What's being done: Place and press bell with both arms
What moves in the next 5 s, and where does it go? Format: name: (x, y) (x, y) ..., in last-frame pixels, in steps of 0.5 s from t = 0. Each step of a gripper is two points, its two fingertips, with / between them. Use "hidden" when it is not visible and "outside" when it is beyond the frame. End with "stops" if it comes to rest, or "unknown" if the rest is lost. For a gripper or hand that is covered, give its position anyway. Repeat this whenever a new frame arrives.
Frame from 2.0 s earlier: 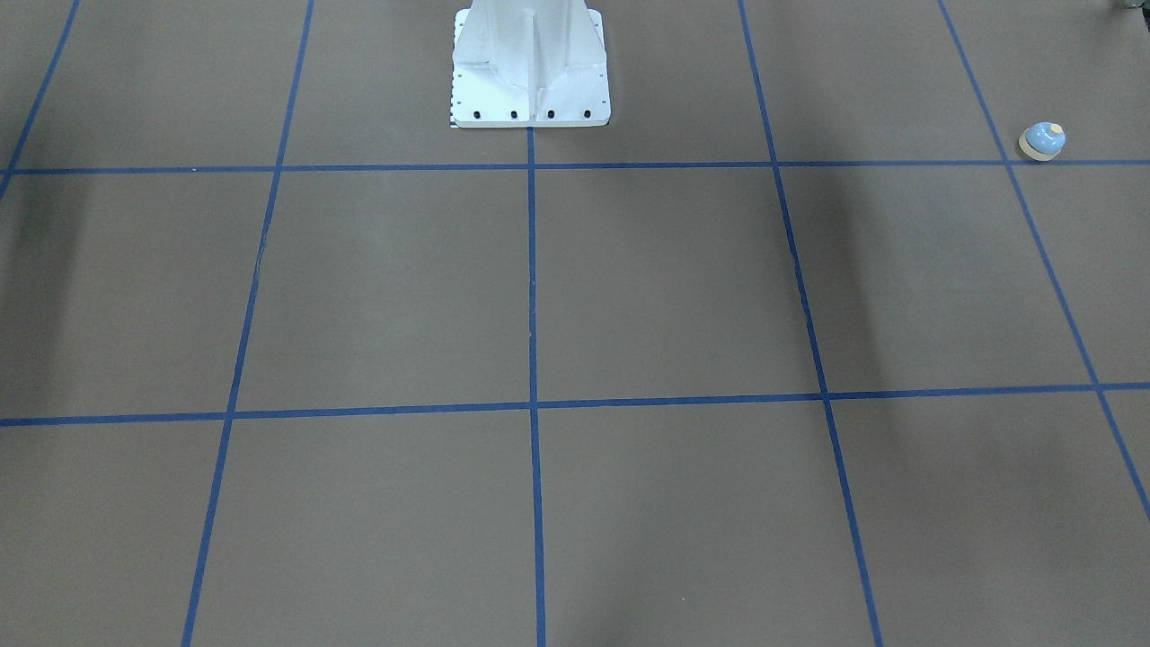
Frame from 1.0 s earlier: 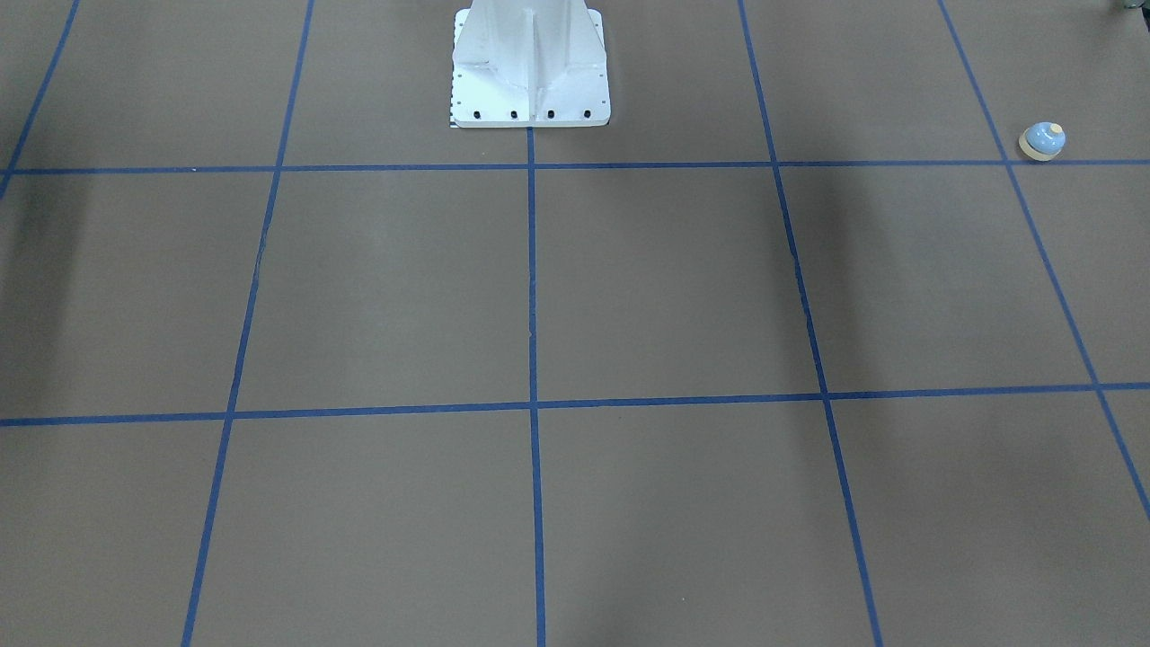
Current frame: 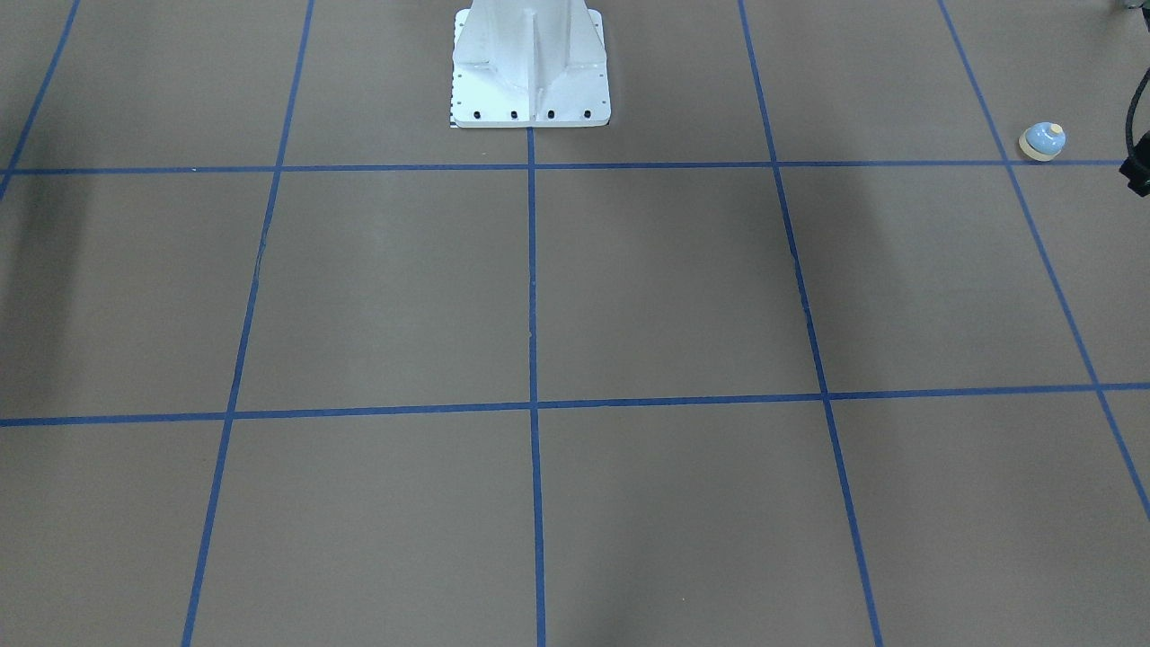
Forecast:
robot's left gripper: outside/(1137, 189) (1125, 130)/(1084, 188) (1092, 93)/(1082, 153) (1060, 77)/(1073, 130) (1035, 75)/(1058, 122) (1024, 94)/(1046, 140) (1028, 102)/(1049, 146) (1030, 104)/(1051, 149) (1037, 110)/(1058, 154) stops

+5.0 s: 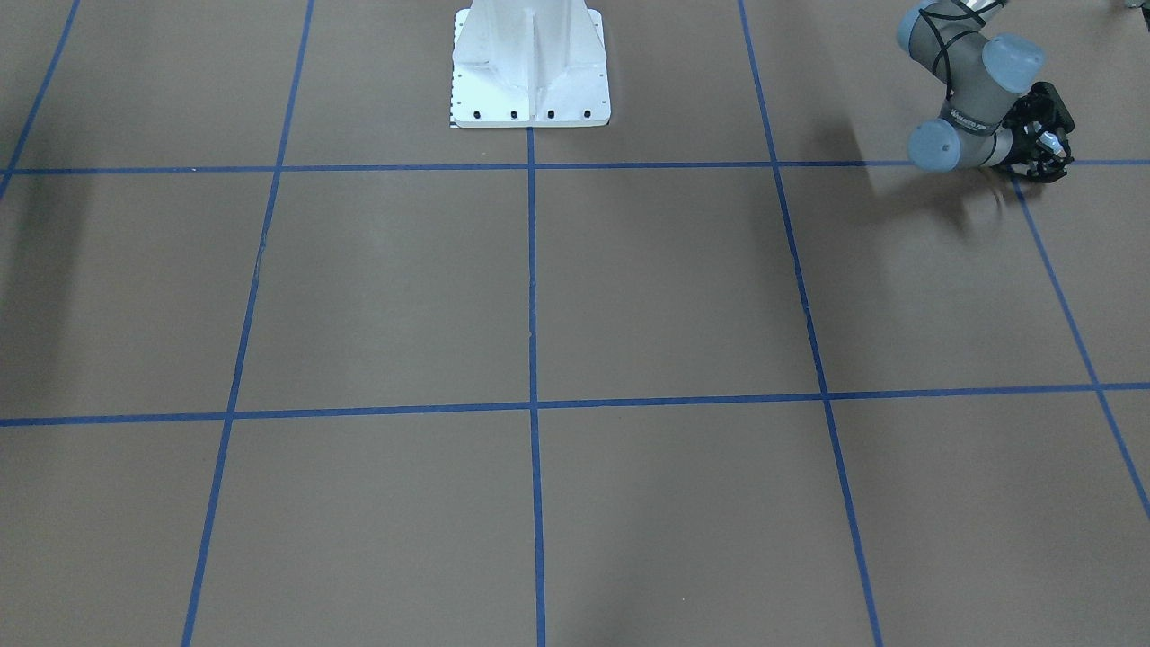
small blue bell: (1042, 140) (1050, 141) (1057, 143) (1064, 144) hidden hidden hidden hidden (730, 374) (677, 372) (598, 369)
robot's left gripper: (1042, 117)/(1064, 160) (1047, 123)/(1066, 154) (1056, 122)/(1073, 150) (1074, 124)/(1087, 156) (1142, 147)/outside outside outside (1081, 404)/(1042, 432) (831, 400)/(782, 404) (649, 372)/(602, 361) (550, 369)/(506, 353)

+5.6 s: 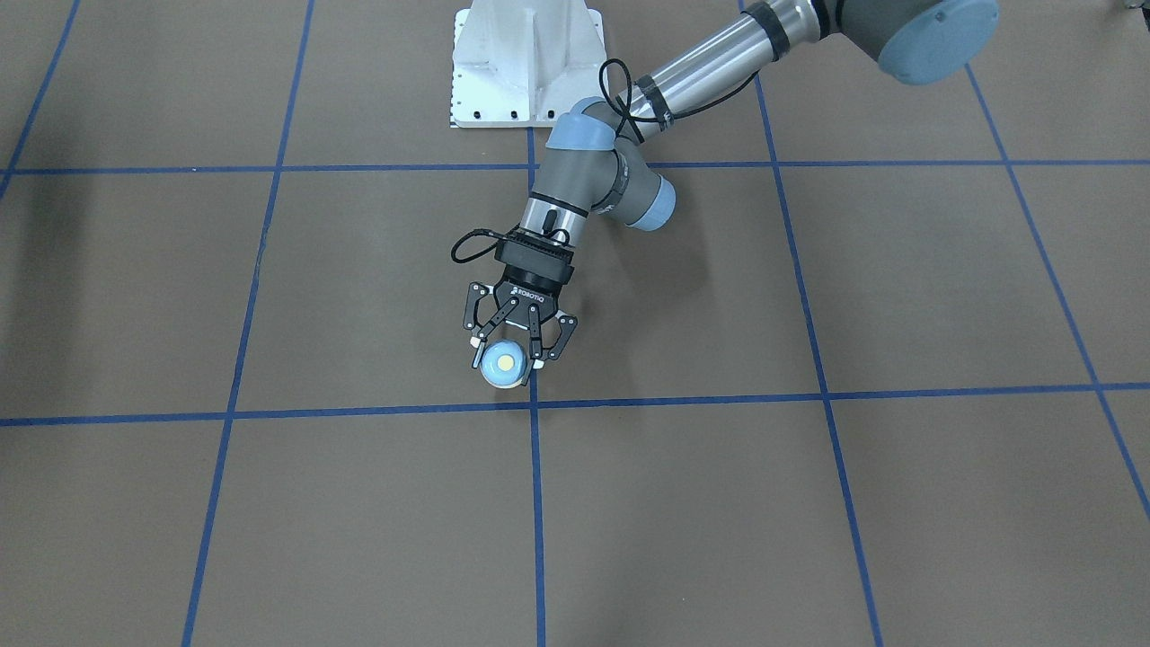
robot's left gripper: (519, 386)/(476, 371) (521, 385)/(479, 371) (520, 381)/(477, 366) (520, 373)/(458, 350) (503, 379)/(435, 350) (578, 449)/(499, 424) (739, 508)/(655, 486) (871, 503)/(788, 482) (1011, 488)/(924, 463) (1100, 466)/(1010, 439) (1121, 455)/(1030, 428)
robot's right gripper: outside outside outside outside outside outside (79, 330)/outside (274, 325)/(197, 323) (409, 305)/(348, 299) (466, 305)/(451, 303) (503, 323)/(503, 323)

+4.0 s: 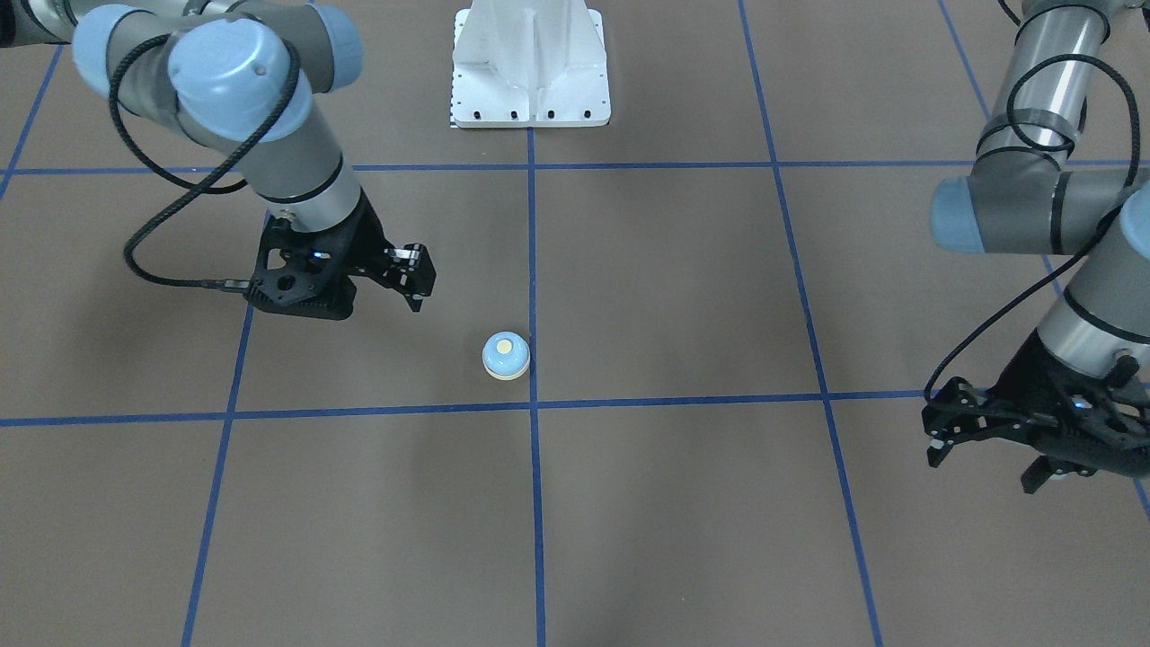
robot's left gripper: (1016, 487)/(929, 462) (1102, 465)/(1012, 438) (1121, 455)/(1031, 428) (1123, 455)/(1033, 428) (1124, 455)/(1033, 428) (1124, 455)/(1033, 428) (1126, 455)/(1035, 428) outside/(1076, 405) outside/(1145, 349) outside outside
robot's right gripper: (414, 304)/(353, 298) (468, 306)/(455, 303) (503, 325)/(503, 325) (503, 340)/(503, 340) (500, 341)/(500, 341) (501, 342)/(501, 342) (501, 345)/(501, 345) (431, 319)/(388, 316) (269, 290)/(191, 292) (54, 274)/outside outside

